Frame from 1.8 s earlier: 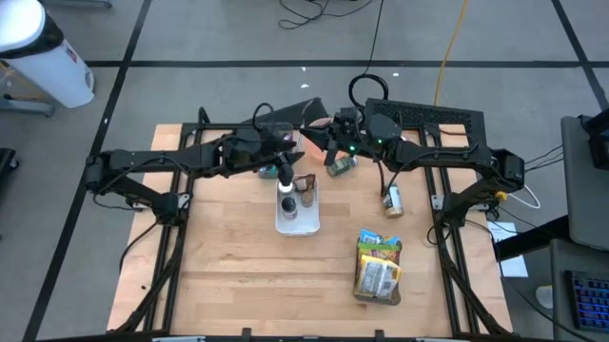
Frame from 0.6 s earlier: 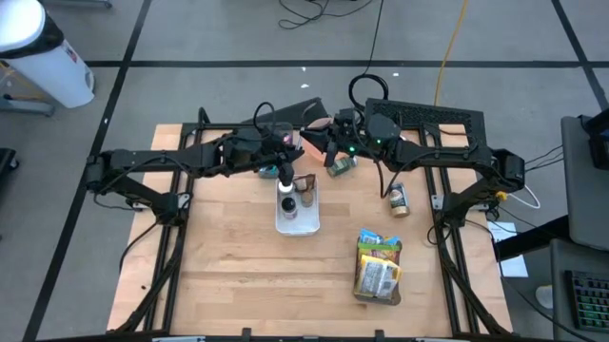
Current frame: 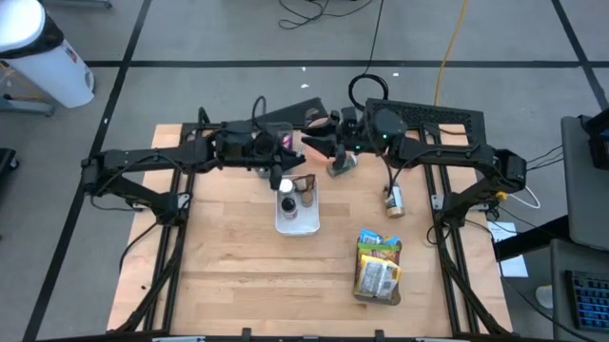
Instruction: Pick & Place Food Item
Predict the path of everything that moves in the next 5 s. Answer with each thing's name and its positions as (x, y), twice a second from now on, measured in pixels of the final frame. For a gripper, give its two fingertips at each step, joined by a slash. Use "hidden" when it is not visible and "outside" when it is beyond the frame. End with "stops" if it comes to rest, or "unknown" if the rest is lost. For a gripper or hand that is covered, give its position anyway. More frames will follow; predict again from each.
spoon with light blue handle: (302, 143) (298, 143) (302, 152) (303, 155) (303, 154) (304, 151) (301, 152) (305, 132) stops
robot's left gripper: (306, 157)/(306, 159) (295, 170)/(295, 172) (294, 179)/(294, 181) (296, 181)/(296, 182) (296, 180)/(296, 182) (300, 170)/(299, 176) (297, 135)/(299, 147) (300, 131)/(306, 144) (297, 122)/(304, 134) (298, 126)/(300, 129) (299, 129)/(300, 130)
robot's right gripper: (302, 138)/(301, 131) (314, 130)/(312, 120) (317, 130)/(313, 120) (314, 133)/(312, 126) (312, 129)/(312, 128) (312, 127)/(312, 127) (312, 123)/(312, 123) (317, 111)/(317, 111) (319, 107)/(319, 107) stops

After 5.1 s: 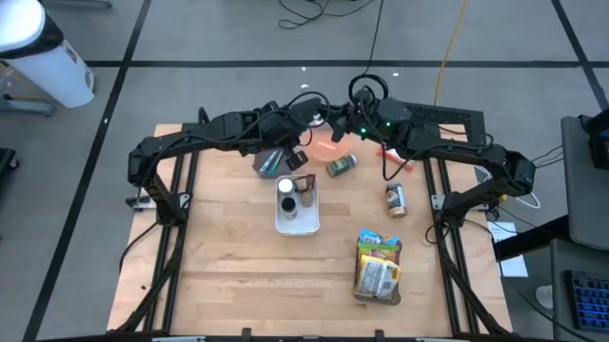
spoon with light blue handle: (306, 131) (284, 133) (280, 146) (272, 152) (273, 153) (275, 155) stops
robot's left gripper: (300, 130)/(301, 132) (275, 134)/(276, 135) (279, 148)/(280, 148) (273, 153)/(274, 153) (272, 155)/(273, 156) (275, 157)/(276, 157) (276, 160)/(278, 160) (277, 160)/(282, 162) (274, 146)/(282, 149) (262, 135)/(264, 143) (255, 167)/(252, 176)
robot's right gripper: (318, 107)/(320, 105) (330, 93)/(333, 89) (362, 110)/(365, 107) (373, 128)/(373, 127) (374, 127)/(373, 125) (374, 126)/(374, 125) (374, 126)/(373, 125) (374, 126)/(373, 125) (374, 126)/(373, 125) (374, 126)/(373, 125) (366, 131)/(367, 130)

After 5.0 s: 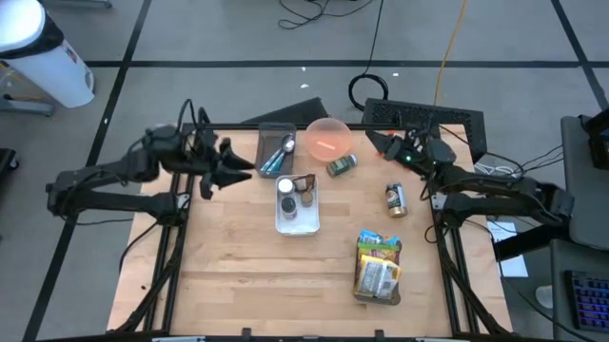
robot's left gripper: (255, 167)/(252, 176) (276, 165)/(275, 172) (294, 151)/(292, 155) (298, 140)/(296, 145) (303, 139)/(304, 144) (305, 145)/(304, 150) (301, 143)/(299, 149) (300, 150)/(296, 157) stops
robot's right gripper: (366, 131)/(367, 130) (350, 148)/(350, 147) (365, 145)/(360, 141) (350, 182)/(348, 173) (368, 180)/(372, 173) (398, 196)/(407, 192) (390, 191)/(401, 187) (391, 197)/(409, 196) (386, 205)/(402, 205) stops

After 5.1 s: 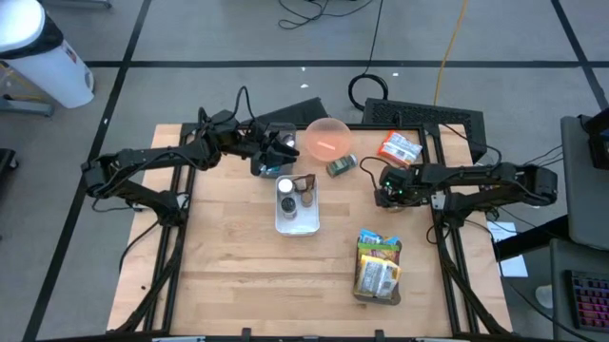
spice jar with gold lid: (393, 198) (393, 197) (368, 173) (344, 154) (341, 156) (347, 165) (352, 175) (352, 162) stops
robot's left gripper: (299, 155)/(296, 161) (299, 154)/(296, 160) (300, 150)/(298, 156) (300, 136)/(300, 136) (301, 133)/(299, 132) (320, 155)/(319, 152) (353, 171)/(356, 173) (352, 175)/(358, 179) (351, 165)/(359, 169) (353, 160)/(359, 164) (353, 160)/(359, 164)
robot's right gripper: (385, 205)/(402, 205) (388, 205)/(403, 204) (361, 191)/(373, 186) (338, 167)/(345, 152) (333, 172)/(338, 154) (338, 183)/(341, 164) (360, 188)/(361, 169) (364, 177)/(365, 159) stops

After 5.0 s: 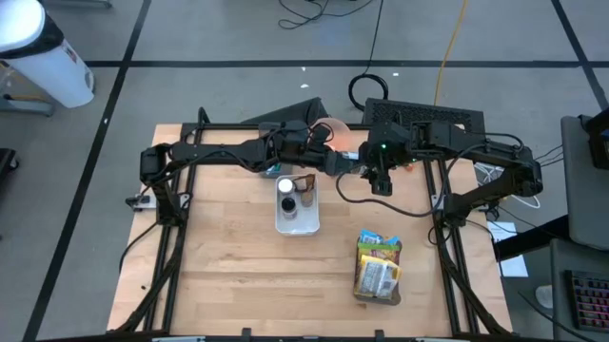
spice jar with gold lid: (349, 161) (352, 157) (354, 143) (351, 136) (348, 140) (344, 154) (339, 169) (337, 177) stops
robot's left gripper: (353, 160)/(359, 164) (350, 155)/(354, 159) (349, 140)/(346, 142) (348, 140)/(343, 140) (347, 148)/(341, 149) (338, 165)/(329, 167) (333, 177)/(323, 176) (333, 187)/(324, 186) stops
robot's right gripper: (360, 178)/(361, 159) (362, 174)/(364, 150) (376, 161)/(380, 135) (356, 151)/(362, 125) (357, 144)/(366, 118) (363, 158)/(368, 131) (367, 177)/(364, 152) (361, 181)/(356, 154) (354, 192)/(346, 164) (349, 193)/(341, 166) (346, 192)/(340, 171)

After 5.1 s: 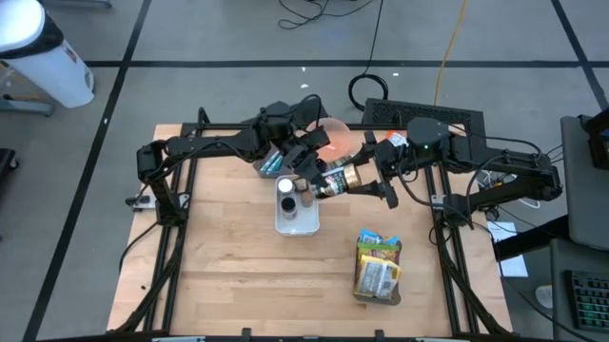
spice jar with gold lid: (337, 181) (338, 177) (339, 174) (322, 168) (308, 182) (304, 200) (302, 211) stops
robot's left gripper: (332, 190)/(325, 187) (335, 188)/(327, 183) (322, 159)/(311, 155) (294, 120)/(276, 124) (275, 126)/(257, 133) (271, 126)/(258, 133) stops
robot's right gripper: (346, 192)/(340, 171) (346, 192)/(340, 172) (350, 182)/(344, 161) (329, 176)/(325, 154) (311, 190)/(307, 172) (312, 209)/(309, 193) (310, 216)/(307, 200) stops

